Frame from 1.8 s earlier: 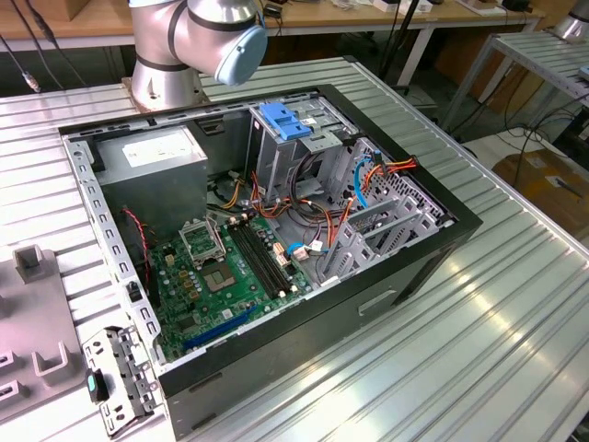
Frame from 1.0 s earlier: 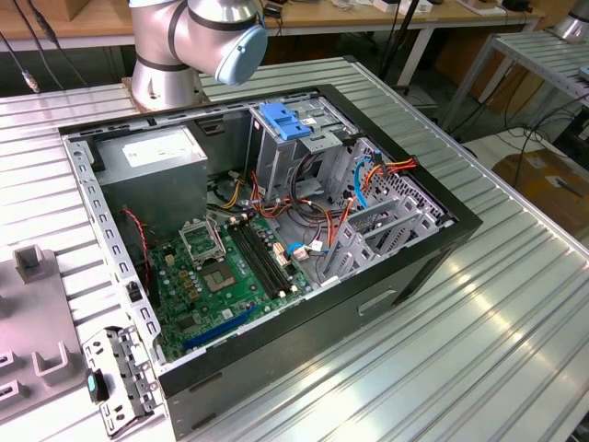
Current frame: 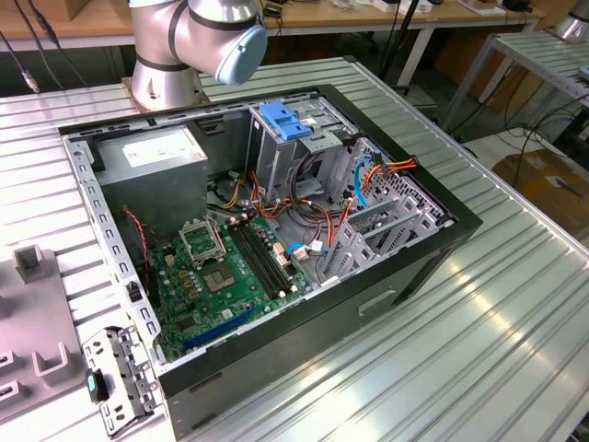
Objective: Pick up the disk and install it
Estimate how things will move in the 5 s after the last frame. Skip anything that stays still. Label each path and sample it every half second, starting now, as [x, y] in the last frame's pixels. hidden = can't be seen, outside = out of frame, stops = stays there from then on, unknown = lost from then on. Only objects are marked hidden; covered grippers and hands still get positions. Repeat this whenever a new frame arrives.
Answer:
hard disk in blue caddy: hidden hidden hidden hidden hidden [4, 131] [6, 127] [7, 122] [9, 117] [10, 112] [12, 106]

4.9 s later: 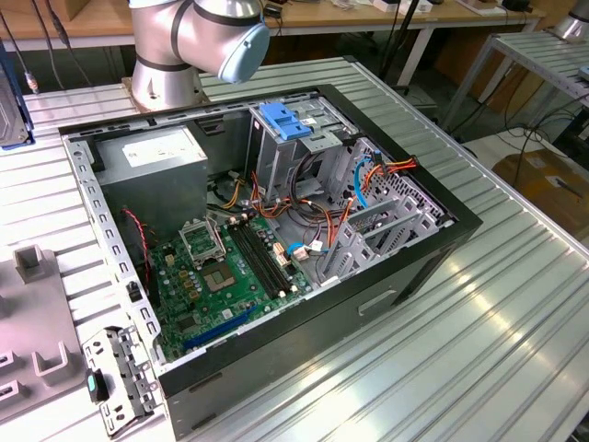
hard disk in blue caddy: [12, 107] [13, 101] [15, 95] [16, 90] [18, 86] [19, 83] [20, 83] [20, 82] [23, 80] stops

